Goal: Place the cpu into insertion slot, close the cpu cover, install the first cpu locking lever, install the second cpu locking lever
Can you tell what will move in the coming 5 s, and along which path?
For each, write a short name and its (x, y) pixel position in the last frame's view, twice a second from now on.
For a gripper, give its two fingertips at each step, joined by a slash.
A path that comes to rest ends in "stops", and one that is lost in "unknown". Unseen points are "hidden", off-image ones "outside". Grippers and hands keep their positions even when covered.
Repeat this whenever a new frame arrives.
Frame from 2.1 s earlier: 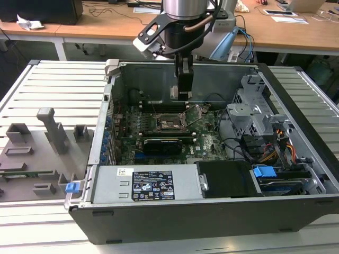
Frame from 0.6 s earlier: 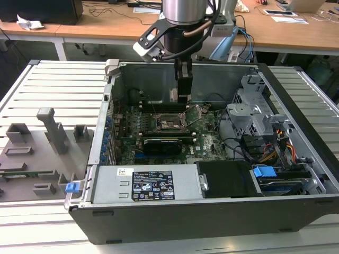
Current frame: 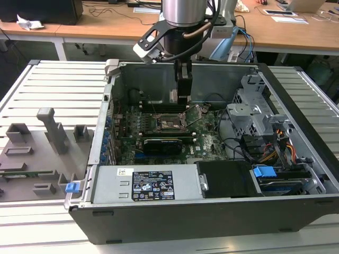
silver cpu chip: (180, 96) (179, 99) (179, 101) (178, 103) (178, 104) (177, 105) (177, 106) (177, 107) (177, 108) stops
gripper: (181, 111)/(180, 99) (181, 114)/(179, 102) (180, 117)/(179, 104) (179, 118)/(178, 106) (179, 119)/(178, 107) (179, 121)/(177, 108) (178, 122)/(177, 109) (178, 122)/(177, 110) (178, 123)/(177, 110) (178, 124)/(177, 111) (177, 126)/(176, 113)

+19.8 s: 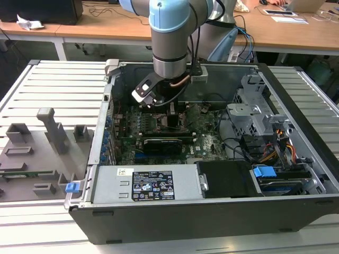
gripper: (171, 135)/(170, 122) (171, 135)/(170, 122) (171, 135)/(170, 122) (171, 134)/(170, 120) (171, 131)/(170, 121) (170, 127)/(170, 124) (170, 124)/(170, 124) (170, 124)/(170, 124) (170, 124)/(170, 123) (171, 121)/(171, 121) (171, 120)/(171, 120)

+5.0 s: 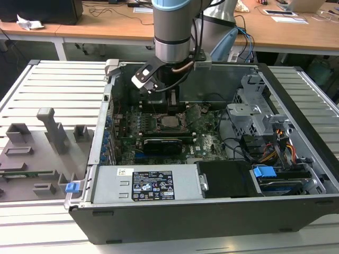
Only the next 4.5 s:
gripper: (171, 120)/(171, 120) (171, 118)/(171, 118) (171, 117)/(171, 117) (171, 116)/(171, 116) (172, 115)/(172, 115) (174, 113)/(174, 113) (177, 113)/(177, 113) (180, 113)/(180, 113) (182, 113)/(182, 113) (184, 113)/(184, 113)

